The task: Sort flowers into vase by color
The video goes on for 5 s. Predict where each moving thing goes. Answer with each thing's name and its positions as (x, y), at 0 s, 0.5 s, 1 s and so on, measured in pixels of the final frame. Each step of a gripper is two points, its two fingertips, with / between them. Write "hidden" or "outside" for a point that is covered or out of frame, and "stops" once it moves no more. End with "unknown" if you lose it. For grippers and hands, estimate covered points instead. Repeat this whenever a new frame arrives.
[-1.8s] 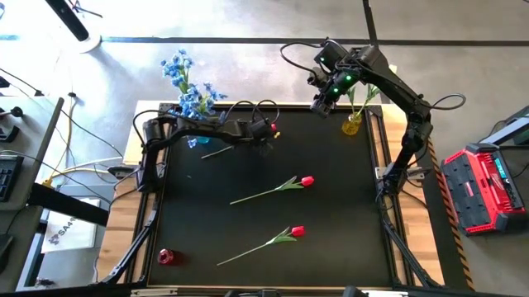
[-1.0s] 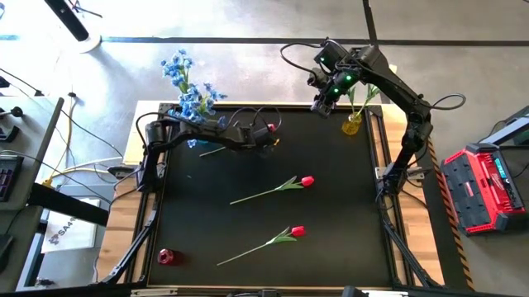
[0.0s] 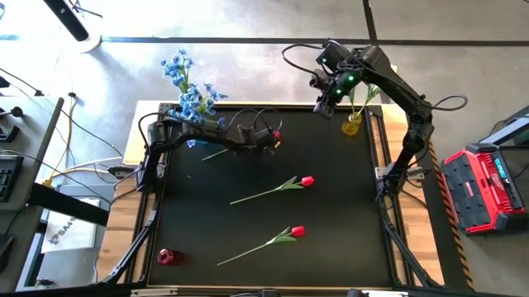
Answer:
red tulip: (246, 144) (260, 153) (266, 157) (266, 157) (266, 159) (266, 160) (270, 163) (275, 166) (279, 170) (284, 164) (286, 170)
left gripper: (255, 140)/(256, 144) (265, 151)/(266, 154) (270, 155)/(271, 158) (270, 156)/(271, 159) (269, 157)/(270, 160) (268, 158)/(269, 161) (273, 161)/(274, 164) (278, 163)/(280, 166) (284, 166)/(286, 169) (285, 162)/(287, 166) (286, 169)/(287, 172)
right gripper: (317, 113)/(321, 116) (324, 107)/(327, 110) (323, 110)/(325, 113) (320, 124)/(321, 126) (319, 138)/(320, 142) (318, 153)/(319, 157) (318, 156)/(318, 160) (317, 155)/(317, 160) (316, 155)/(316, 159) (310, 167)/(310, 170) (302, 174)/(303, 178)

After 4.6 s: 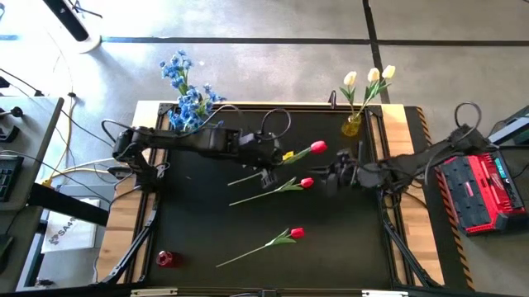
red tulip: (285, 163) (286, 172) (288, 180) (288, 186) (288, 184) (287, 183) (280, 187) (264, 200) (250, 205) (234, 210) (193, 210)
left gripper: (285, 162)/(287, 165) (286, 170)/(287, 174) (287, 179)/(287, 183) (287, 186)/(287, 190) (286, 186)/(286, 190) (285, 187)/(285, 191) (278, 192)/(278, 196) (262, 205)/(261, 209) (249, 208)/(248, 212) (233, 213)/(232, 217) (195, 215)/(194, 219)
right gripper: (308, 169)/(308, 172) (301, 176)/(301, 179) (294, 182)/(294, 186) (289, 187)/(290, 191) (298, 183)/(299, 187) (307, 180)/(307, 184) (312, 179)/(312, 182) (311, 181)/(311, 184) (310, 187)/(310, 190) (304, 186)/(304, 189) (289, 184)/(289, 187)

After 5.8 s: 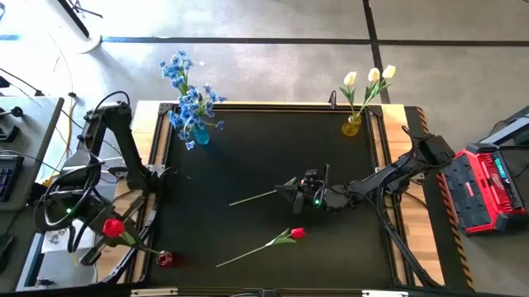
red tulip: (130, 237) (138, 243) (147, 248) (153, 241) (155, 249) (166, 250) (171, 251) (173, 251) (173, 250) (174, 249) (175, 244)
left gripper: (140, 243)/(137, 246) (146, 248)/(143, 251) (152, 252)/(150, 256) (157, 247)/(155, 250) (157, 251)/(155, 256) (162, 243)/(159, 269) (164, 239)/(160, 269) (166, 243)/(161, 271) (173, 244)/(168, 269) (179, 247)/(173, 266) (179, 247)/(174, 261)
right gripper: (274, 186)/(275, 190) (275, 182)/(275, 190) (276, 179)/(275, 191) (258, 191)/(256, 197) (236, 196)/(232, 207) (239, 196)/(234, 208) stops

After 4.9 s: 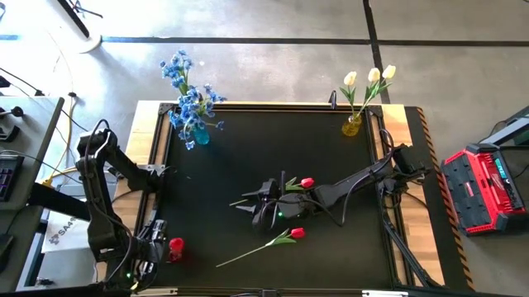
red tulip: (175, 247) (176, 232) (177, 216) (179, 213) stops
red tulip: (279, 189) (279, 189) (279, 189) (279, 189) (279, 189) (279, 189) (278, 189) (275, 186) (263, 179) (226, 160) (207, 160)
red glass vase: (174, 255) (177, 247) (180, 239) (182, 236) stops
left gripper: (179, 249)/(174, 262) (182, 241)/(177, 254) (185, 232)/(180, 245) (185, 227)/(181, 244) (177, 222)/(170, 246) (170, 213)/(162, 240) (168, 206)/(161, 232) (171, 203)/(164, 229) (174, 197)/(168, 223) (178, 177)/(175, 201) (186, 164)/(184, 186)
right gripper: (241, 195)/(236, 207) (241, 196)/(236, 208) (242, 198)/(237, 209) (248, 202)/(244, 213) (260, 193)/(258, 206) (271, 183)/(271, 197) (279, 180)/(282, 192) (276, 180)/(278, 185) (263, 174)/(265, 178) (225, 162)/(225, 166) (204, 160)/(204, 164)

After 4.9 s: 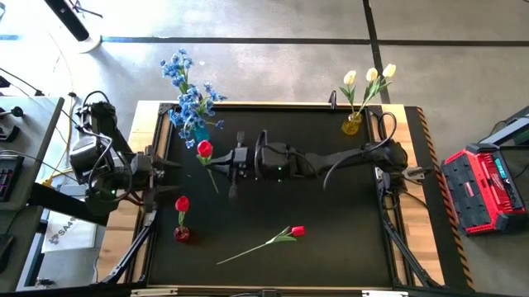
red tulip: (207, 162) (204, 156) (204, 159) (202, 158) (180, 171) (165, 200) (154, 214) (142, 228) (149, 236) (161, 236) (167, 230)
left gripper: (183, 166)/(181, 188) (197, 160)/(196, 179) (207, 162)/(206, 176) (203, 167)/(203, 170) (182, 178)/(181, 181) (167, 203)/(166, 206) (161, 214)/(159, 218) (155, 226)/(153, 229) (160, 228)/(157, 232) (166, 230)/(164, 233) (169, 226)/(167, 231)
right gripper: (205, 162)/(205, 166) (202, 156)/(202, 160) (201, 158)/(201, 163) (205, 154)/(204, 161) (216, 145)/(213, 153) (226, 146)/(220, 154) (227, 149)/(221, 157) (229, 153)/(222, 160) (227, 157)/(221, 163) (226, 159)/(220, 167) (229, 165)/(222, 172)

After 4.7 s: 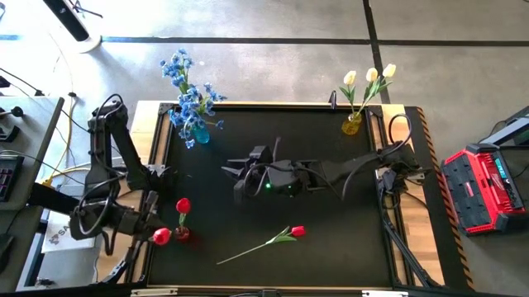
red tulip: (166, 236) (168, 226) (169, 220) (169, 213) stops
left gripper: (169, 230)/(166, 233) (169, 223)/(167, 229) (169, 216)/(164, 232) (168, 215)/(160, 237) (164, 218)/(152, 241) (161, 220)/(148, 242) stops
right gripper: (226, 161)/(221, 167) (230, 168)/(223, 176) (241, 191)/(235, 200) (254, 216)/(253, 228) (266, 230)/(270, 244) (270, 234)/(275, 248) (269, 236)/(274, 248) (266, 233)/(269, 243) (271, 235)/(275, 248) (272, 238)/(275, 246) (270, 238)/(273, 242)

